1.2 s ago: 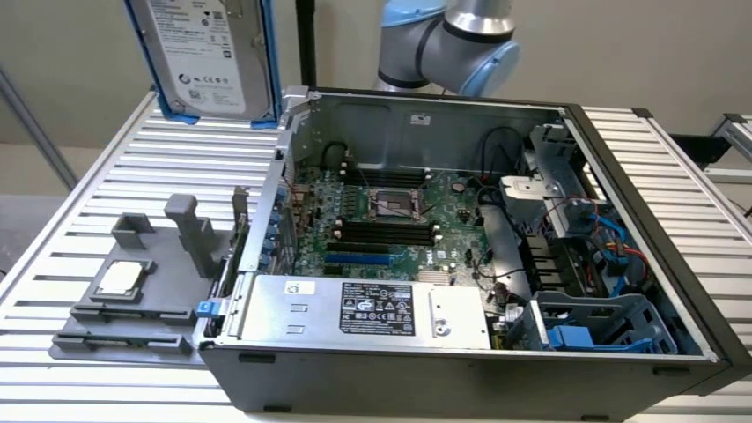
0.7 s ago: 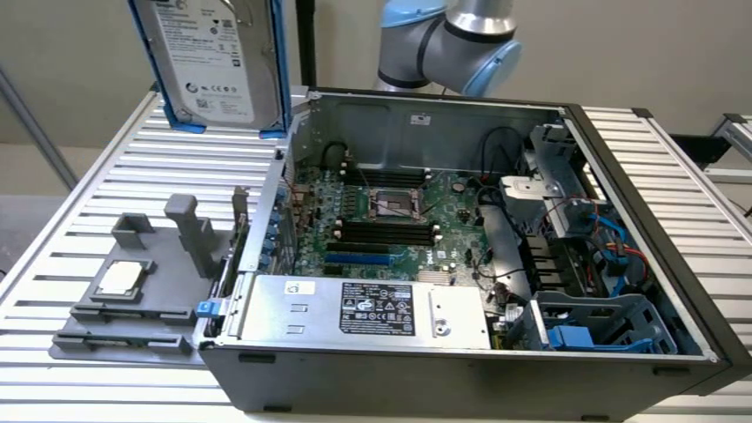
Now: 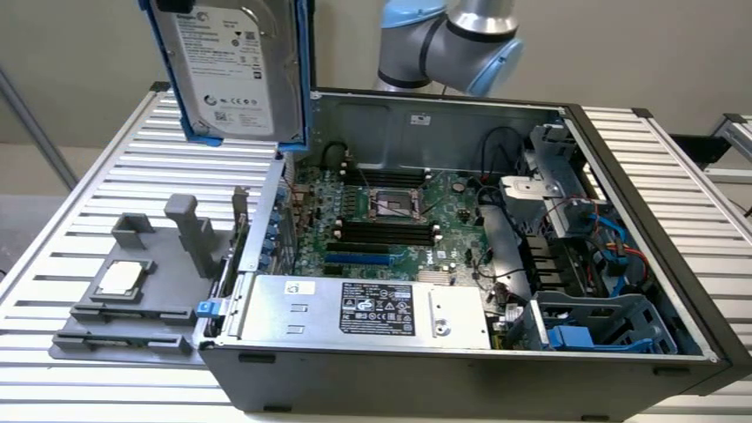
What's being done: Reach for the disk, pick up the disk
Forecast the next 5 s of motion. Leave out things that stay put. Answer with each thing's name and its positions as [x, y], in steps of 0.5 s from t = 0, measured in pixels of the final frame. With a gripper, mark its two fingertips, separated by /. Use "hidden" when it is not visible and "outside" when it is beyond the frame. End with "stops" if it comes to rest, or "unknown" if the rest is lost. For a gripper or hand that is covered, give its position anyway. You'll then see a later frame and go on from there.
hard disk in blue caddy: [235, 56] [256, 64] [279, 72] [307, 79] [335, 86] [369, 93] [403, 100] [436, 108] [469, 115] [502, 122] [535, 130]
gripper: outside outside/[266, 7] outside/[300, 18] [328, 5]/[334, 27] [363, 13]/[370, 36] [398, 22]/[406, 44] [431, 29]/[441, 52] [464, 37]/[475, 59] [495, 44]/[507, 66] [526, 51]/[539, 73] [555, 57]/[569, 79]

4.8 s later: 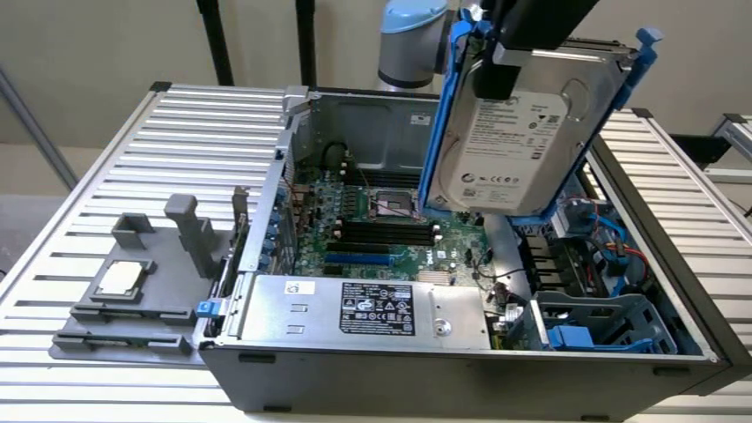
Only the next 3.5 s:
hard disk in blue caddy: [522, 127] [555, 135] [588, 143] [621, 150] [652, 158] [679, 165] [695, 169] [704, 172]
gripper: [544, 54]/[557, 76] [572, 61]/[587, 83] [600, 67]/[615, 89] [626, 73]/[643, 95] [652, 79]/[669, 100] [675, 84]/[693, 105] [691, 88]/[709, 108] [691, 88]/[709, 109]

